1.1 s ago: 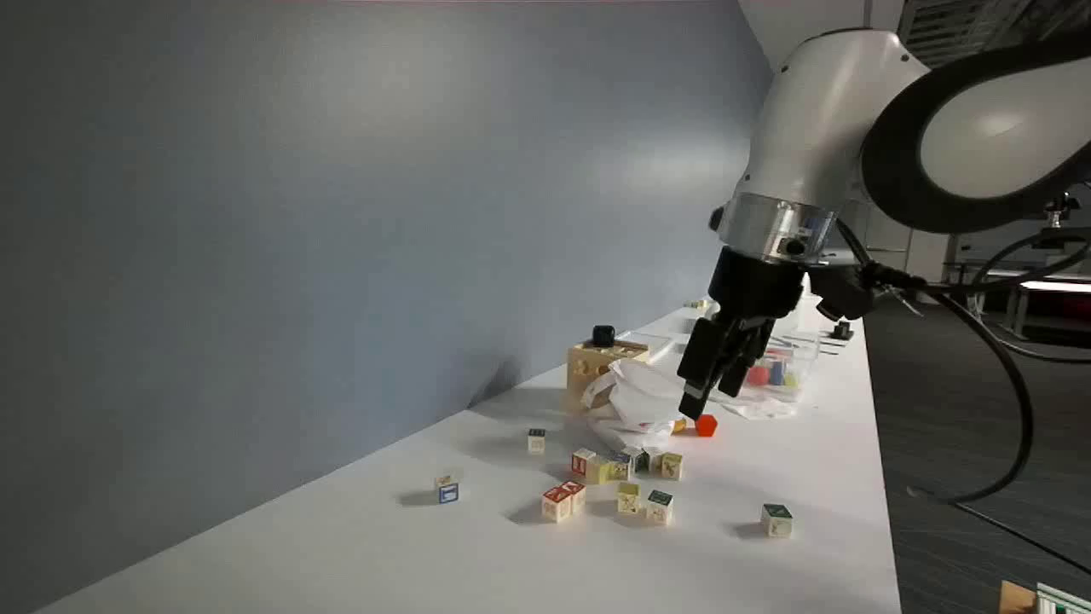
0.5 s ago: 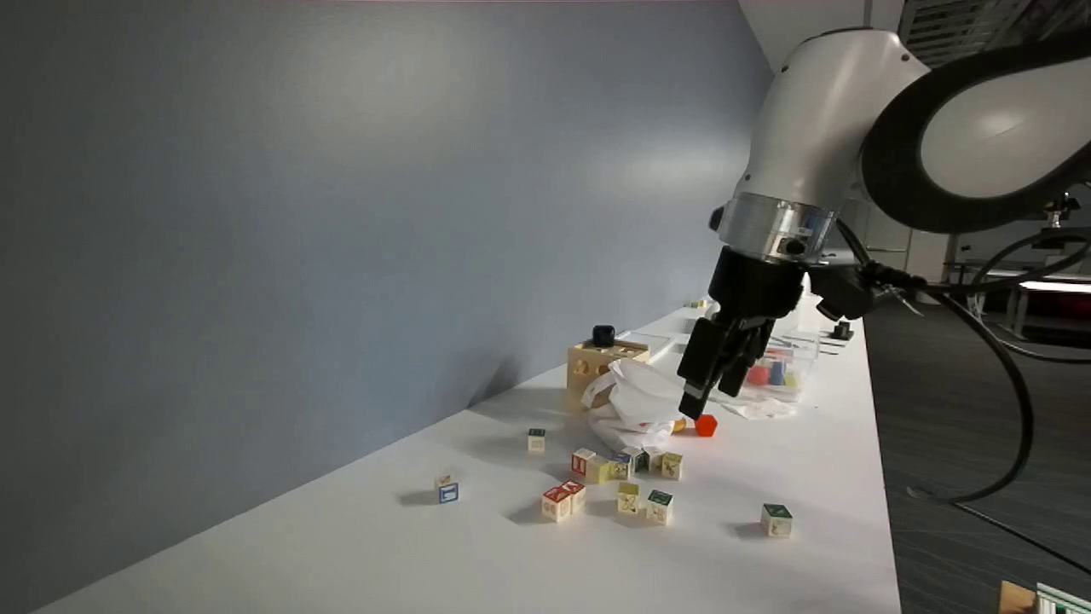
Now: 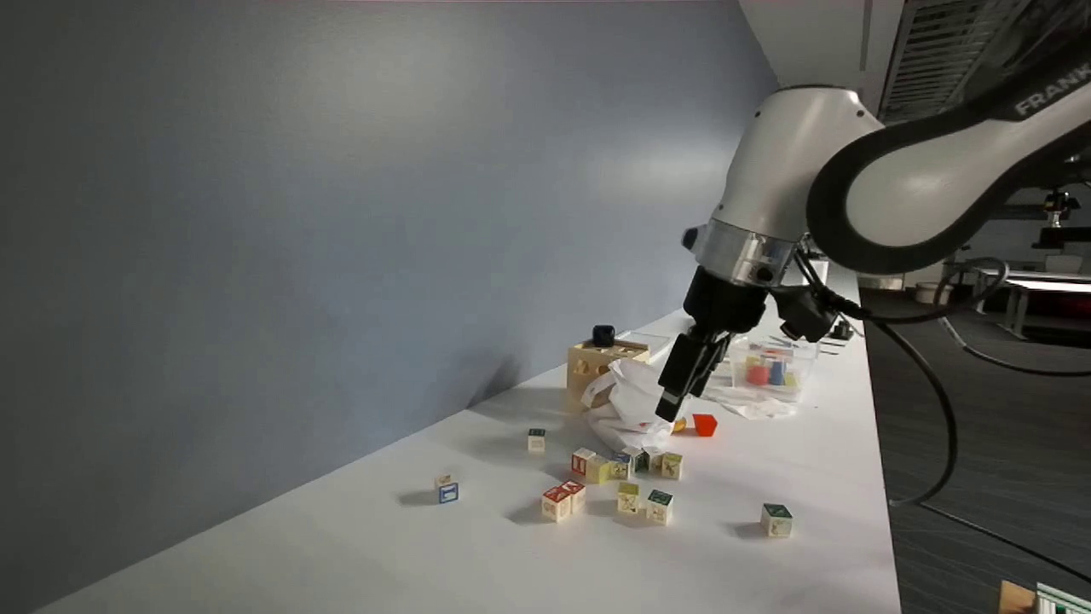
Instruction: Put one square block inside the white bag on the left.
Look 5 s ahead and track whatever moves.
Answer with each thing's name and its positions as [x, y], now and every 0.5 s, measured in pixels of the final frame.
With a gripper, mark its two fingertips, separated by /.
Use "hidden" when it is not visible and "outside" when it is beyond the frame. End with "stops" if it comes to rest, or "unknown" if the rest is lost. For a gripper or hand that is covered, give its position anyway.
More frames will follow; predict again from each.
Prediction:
green-topped wooden alphabet block: [660, 507] [660, 507] [660, 507] [660, 507] [660, 507] [660, 507] [657, 503] [651, 493] [655, 421] [661, 384] [666, 367]
gripper: [691, 392]/[665, 414] [680, 422]/[669, 443] [684, 455]/[676, 482] [688, 470]/[679, 499] [682, 470]/[672, 499] [682, 478]/[670, 508] [669, 490]/[657, 514] [650, 492]/[644, 503] [651, 417]/[643, 424] [680, 360]/[669, 366] [682, 342]/[671, 348]

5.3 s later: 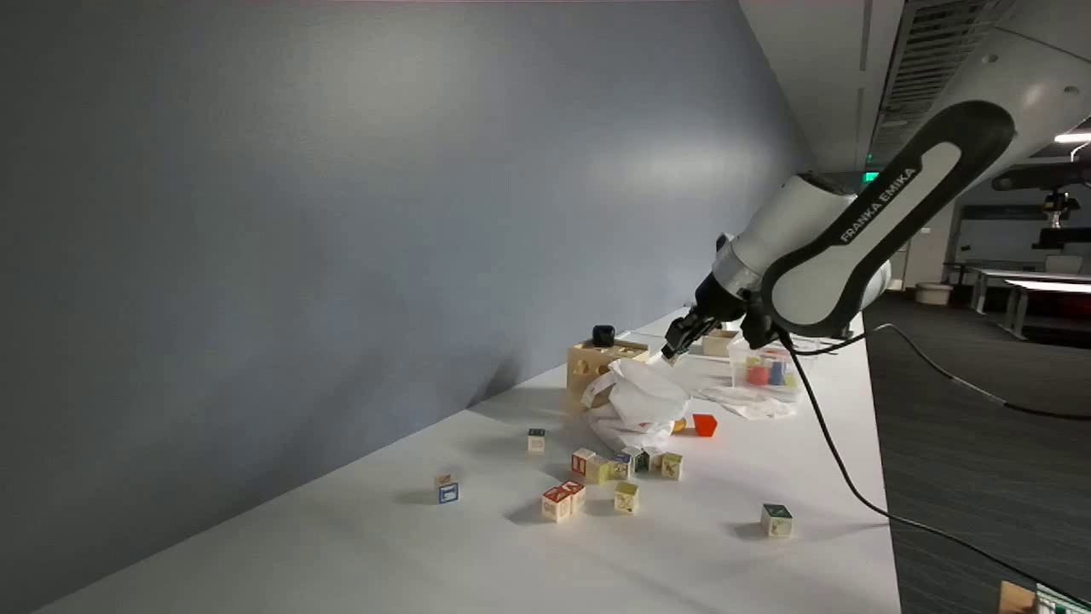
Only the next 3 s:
green-topped wooden alphabet block: [670, 355] [664, 369] [653, 375] [644, 379] hidden hidden hidden
gripper: [676, 349]/[665, 354] [670, 366]/[659, 371] [657, 372]/[647, 376] [646, 378]/[636, 383] [648, 372]/[625, 383] [631, 366]/[600, 375] [669, 360]/[631, 367]

